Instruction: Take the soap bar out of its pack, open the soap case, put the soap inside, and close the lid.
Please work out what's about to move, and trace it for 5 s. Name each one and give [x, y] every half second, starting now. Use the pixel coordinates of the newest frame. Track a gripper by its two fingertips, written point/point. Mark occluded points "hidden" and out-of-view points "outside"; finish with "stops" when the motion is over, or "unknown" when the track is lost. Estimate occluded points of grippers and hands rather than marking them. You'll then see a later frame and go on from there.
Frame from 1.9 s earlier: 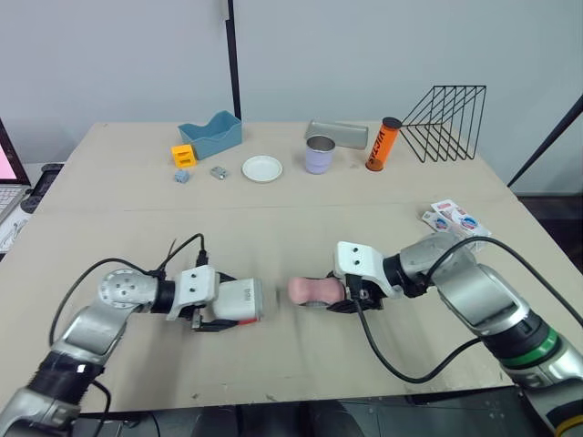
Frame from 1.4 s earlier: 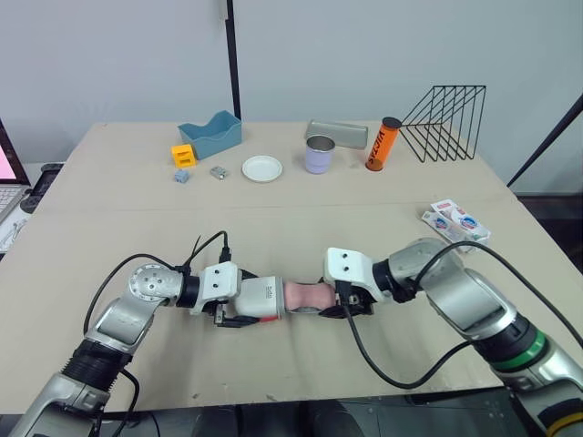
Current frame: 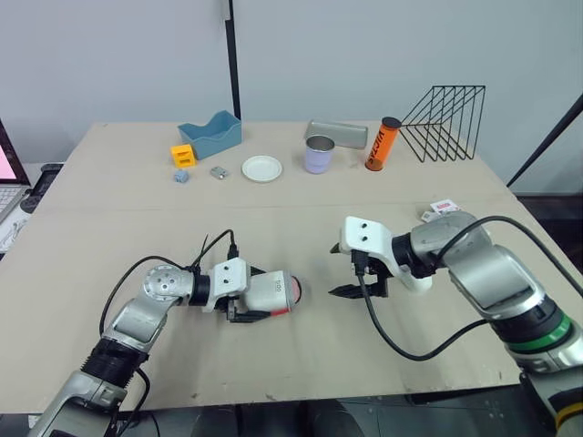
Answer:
pink soap bar: [276, 291] [282, 293] [283, 293] [279, 291] [274, 289] [271, 285] [272, 278] hidden hidden [271, 269] [270, 270]
white soap case body with red tab: [269, 292] [274, 294] [275, 294] [271, 292] [266, 290] [264, 286] [267, 279] [267, 277] [267, 274] stops
left gripper: [271, 314]/[271, 275] [276, 316]/[277, 277] [278, 317]/[278, 278] [274, 315]/[274, 276] [268, 313]/[269, 274] [266, 309]/[267, 269] [270, 301]/[270, 262] [270, 300]/[270, 261] [271, 297]/[269, 257] stops
right gripper: [328, 292]/[330, 251] [309, 298]/[310, 284] [306, 296]/[307, 288] [316, 283]/[322, 272] [327, 268]/[339, 251] [320, 266]/[333, 250] [283, 281]/[291, 276] [271, 279]/[281, 277] [264, 276]/[275, 276] stops

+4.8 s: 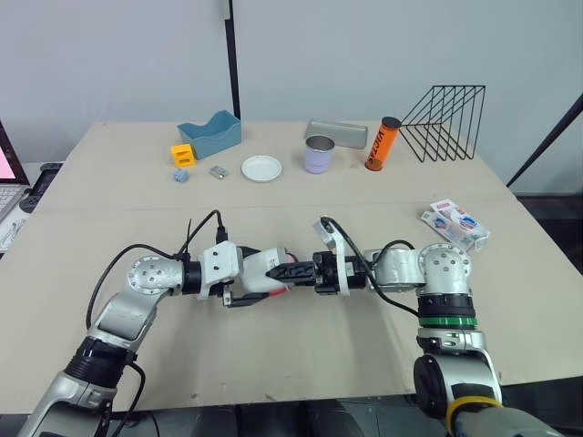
pink soap bar: [271, 269] [267, 271] [264, 272] [273, 270] [301, 265] [322, 264] [313, 270] [310, 275] [309, 276] [306, 277] [303, 277]
white soap case body with red tab: [266, 270] [261, 272] [259, 273] [268, 272] [295, 268] [315, 268] [309, 272] [307, 278] [306, 278] [303, 279] [301, 279]
left gripper: [270, 294]/[268, 254] [267, 297]/[265, 256] [271, 299]/[268, 255] [267, 299]/[263, 255] [265, 293]/[259, 251] [273, 287]/[266, 248] [296, 283]/[288, 245] [307, 285]/[298, 247] [312, 290]/[306, 250] [310, 294]/[305, 255] [308, 293]/[305, 259]
right gripper: [265, 274]/[276, 274] [261, 276]/[272, 276] [259, 276]/[270, 277] [269, 275]/[278, 273] [299, 277]/[304, 259] [322, 282]/[323, 249] [317, 286]/[317, 253] [312, 292]/[314, 259] [312, 292]/[314, 259] [309, 293]/[310, 259] [307, 293]/[308, 260]

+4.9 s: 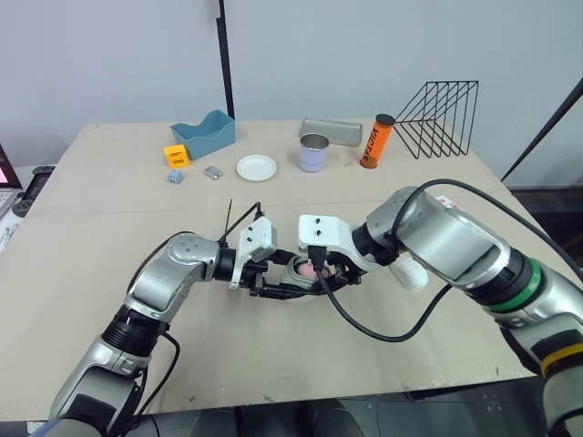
pink soap bar: [303, 277] [303, 278] [304, 278] [308, 275] [312, 267] [316, 259] [318, 270] stops
white soap case body with red tab: [301, 279] [301, 280] [302, 281] [305, 278] [311, 270] [316, 262] [318, 273] stops
left gripper: [308, 293]/[305, 259] [308, 292]/[305, 262] [310, 291]/[305, 264] [312, 287]/[307, 261] [317, 279]/[310, 254] [322, 270]/[312, 247] [322, 281]/[315, 257] [320, 282]/[314, 259] stops
right gripper: [307, 292]/[308, 259] [306, 294]/[307, 261] [303, 298]/[304, 259] [311, 295]/[314, 252] [341, 280]/[351, 240] [372, 265]/[387, 228] [390, 260]/[406, 229] [399, 270]/[418, 247] [397, 281]/[416, 259] [397, 281]/[416, 259] [396, 279]/[412, 257]

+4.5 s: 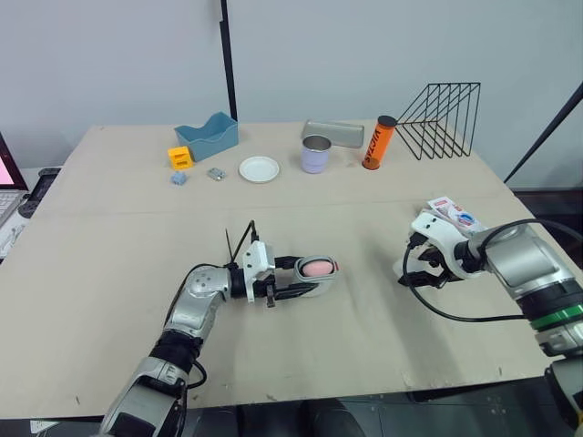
white soap case lid: [412, 274] [407, 270] [403, 267] [362, 246] [327, 255] [321, 259] [323, 263] stops
right gripper: [397, 281]/[416, 259] [396, 279]/[412, 257] [394, 277]/[407, 256] [356, 260]/[359, 230] [327, 269]/[322, 237] [321, 273]/[315, 241] [323, 277]/[317, 245] [322, 279]/[316, 247] [321, 280]/[316, 248] [321, 282]/[315, 247] [323, 288]/[313, 245]

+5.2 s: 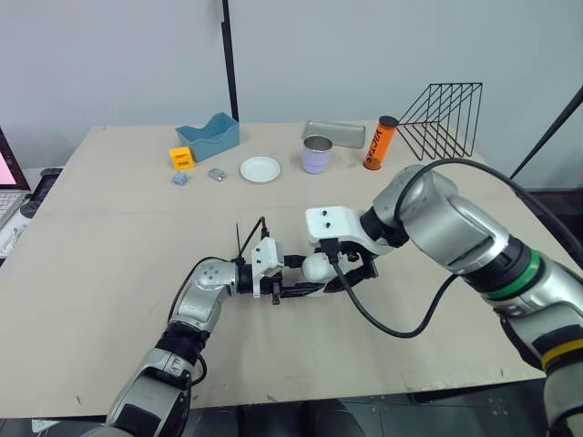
right gripper: [323, 291]/[312, 244] [324, 291]/[312, 242] [341, 270]/[332, 223] [330, 259]/[326, 243] [318, 265]/[316, 262] [317, 270]/[316, 266] [316, 267]/[314, 264] [314, 266]/[313, 263] [312, 265]/[311, 261] [318, 232]/[318, 221] [330, 225]/[335, 206]

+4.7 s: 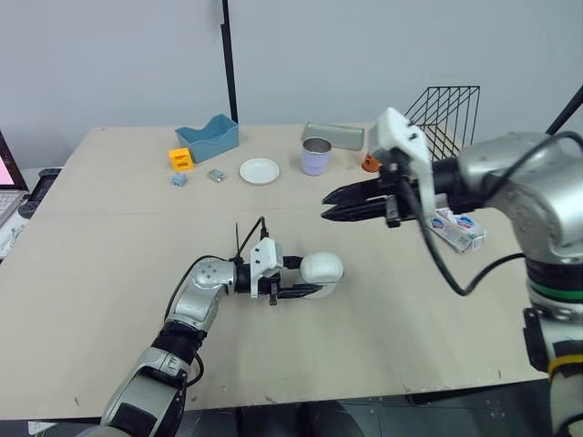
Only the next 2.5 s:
white soap case body with red tab: [320, 279] [320, 278] [320, 278] [321, 281] [304, 280] [296, 274]
white soap case lid: [322, 268] [321, 259] [321, 250] [322, 250] [303, 252] [295, 247]
left gripper: [323, 287]/[317, 263] [324, 279]/[318, 262] [325, 271]/[319, 261] [327, 269]/[322, 263] [316, 264]/[306, 268] [294, 264]/[281, 270]
right gripper: [321, 216]/[322, 201] [334, 229]/[342, 208] [348, 242]/[362, 215] [356, 251]/[374, 219] [351, 253]/[369, 219] [345, 256]/[362, 223]

